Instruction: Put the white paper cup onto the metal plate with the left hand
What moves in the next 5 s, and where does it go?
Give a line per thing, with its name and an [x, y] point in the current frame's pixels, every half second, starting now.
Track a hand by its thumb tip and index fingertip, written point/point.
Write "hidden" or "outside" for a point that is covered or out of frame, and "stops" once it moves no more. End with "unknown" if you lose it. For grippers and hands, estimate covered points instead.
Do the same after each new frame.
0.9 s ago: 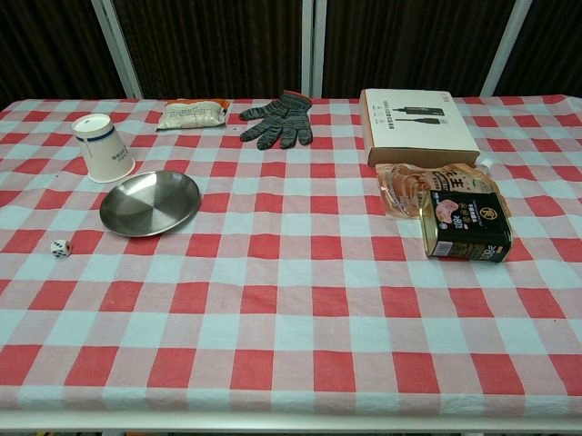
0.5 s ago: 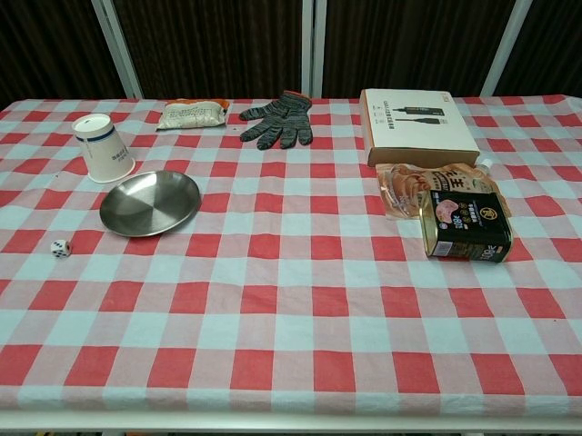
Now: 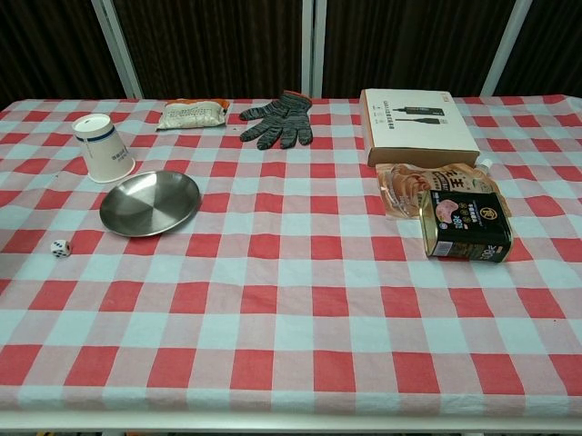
small white die: [61, 248] [61, 248] [60, 249] [92, 215] [140, 211] [149, 210] [149, 210] [149, 210] [149, 210] hidden hidden
white paper cup: [104, 149] [104, 149] [104, 149] [104, 149] [104, 149] [104, 149] [104, 149] [103, 149] [102, 149] [135, 168] [156, 190]
left robot hand: outside outside [59, 256]/[67, 237] [90, 223]/[95, 204] [133, 205]/[147, 176] [89, 156]/[91, 124] [87, 141]/[83, 109] [108, 151]/[99, 116] [103, 145]/[92, 116] [131, 167]/[130, 131] [152, 193]/[156, 153]

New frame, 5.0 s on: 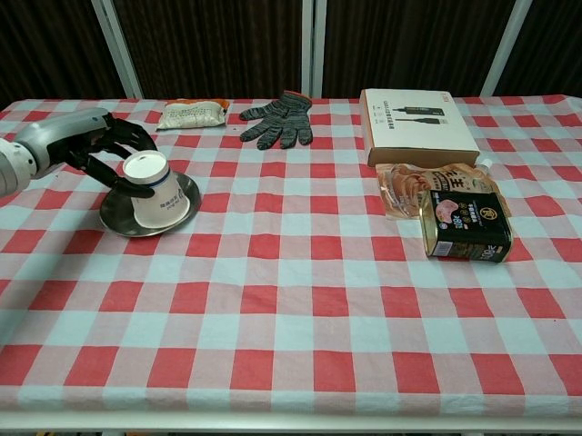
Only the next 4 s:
white paper cup: [156, 190] [149, 190] [133, 177] [138, 182] [136, 181] [126, 172] [144, 188] [142, 184] [127, 154]
round metal plate: [150, 203] [147, 199] [149, 202] [145, 200] [141, 197] [138, 195] [149, 203] [147, 203] [138, 197]
left robot hand: [152, 193]/[156, 153] [145, 193]/[148, 153] [131, 178]/[130, 142] [136, 184]/[136, 147] [135, 183]/[135, 145] [125, 173]/[123, 136] [139, 190]/[142, 152] [138, 186]/[141, 148] [125, 155]/[118, 116]

